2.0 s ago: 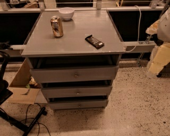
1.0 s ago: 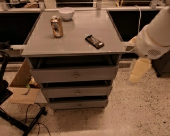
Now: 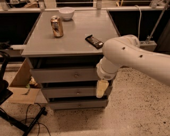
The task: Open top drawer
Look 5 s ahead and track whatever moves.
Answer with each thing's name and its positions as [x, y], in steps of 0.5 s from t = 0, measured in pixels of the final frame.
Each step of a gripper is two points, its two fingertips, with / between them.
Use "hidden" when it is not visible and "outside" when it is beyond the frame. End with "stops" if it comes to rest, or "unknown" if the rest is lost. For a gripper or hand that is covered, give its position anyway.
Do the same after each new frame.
grey wooden drawer: [74, 65] [74, 65] [74, 65] [74, 65] [74, 66] [74, 67] [74, 67] [74, 68] [74, 68] [74, 69] [74, 70]
robot gripper with yellow fingers: [99, 97]/[97, 66] [97, 89]/[96, 63] [95, 84]/[95, 61] [95, 85]/[95, 70] [96, 81]/[96, 74] [97, 78]/[97, 75] [97, 77]/[97, 75] stops

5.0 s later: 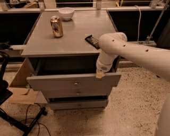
grey wooden drawer: [74, 70] [74, 70] [74, 70] [74, 70] [74, 70] [74, 71] [74, 74] [74, 76] [74, 77] [74, 79] [74, 81]
robot gripper with yellow fingers: [99, 78]/[99, 75] [99, 78]/[99, 75] [98, 80]/[98, 72] [98, 85]/[98, 68] [98, 89]/[97, 65] [98, 92]/[98, 75] [100, 89]/[100, 86] [101, 92]/[101, 88] [102, 93]/[102, 89] [103, 95]/[103, 91] [105, 99]/[105, 95]

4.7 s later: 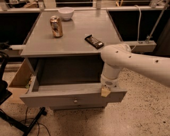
grey wooden drawer: [74, 79] [74, 82] [74, 84] [73, 86] [73, 88] [74, 89] stops
robot gripper with yellow fingers: [104, 96]/[104, 92] [105, 100]/[105, 96] [107, 103]/[107, 99] [109, 107]/[109, 103] [111, 110]/[111, 105] [112, 111]/[112, 107] [113, 111]/[113, 107] [113, 111]/[113, 107] [112, 115]/[113, 101] [111, 121]/[112, 93] [112, 125]/[111, 87]

